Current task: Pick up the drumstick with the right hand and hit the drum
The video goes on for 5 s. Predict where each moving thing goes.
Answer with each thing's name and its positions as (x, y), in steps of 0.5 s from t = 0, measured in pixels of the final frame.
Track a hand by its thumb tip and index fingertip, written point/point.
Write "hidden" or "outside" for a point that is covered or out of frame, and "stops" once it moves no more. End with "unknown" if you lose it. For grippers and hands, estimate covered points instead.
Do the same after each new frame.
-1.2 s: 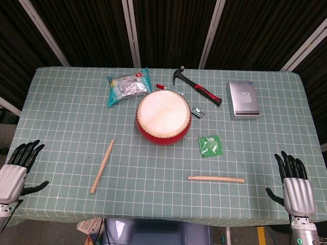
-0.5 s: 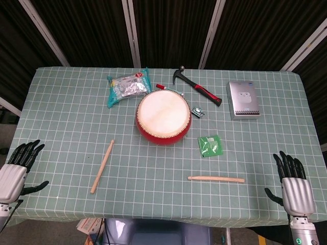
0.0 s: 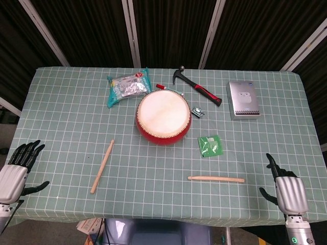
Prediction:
wooden drumstick: (216, 179) (216, 179) (216, 179) (216, 179) (216, 178) (216, 173) (219, 148) (223, 121) (207, 103) (195, 107) (191, 108)
right robot hand: (260, 188)/(267, 154) (242, 184)/(244, 173) (236, 182)/(238, 174) (234, 182)/(235, 175) (234, 182)/(235, 177) (234, 178)/(235, 173) (242, 156)/(242, 151) (247, 129)/(248, 124) (230, 111)/(231, 106) (217, 111)/(217, 106) (213, 111)/(213, 106)

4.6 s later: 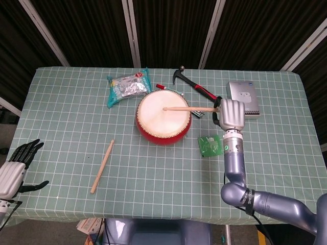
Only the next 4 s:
wooden drumstick: (193, 109) (191, 108) (202, 82) (190, 105) (188, 114) (208, 132) (209, 158) (212, 166) (215, 164)
right robot hand: (215, 112)/(215, 107) (212, 111)/(213, 105) (225, 91)/(226, 86) (212, 107)/(212, 102) (210, 115)/(210, 110) (231, 137)/(232, 132) (230, 162)/(230, 156) (232, 170)/(232, 164) (248, 171)/(247, 149)

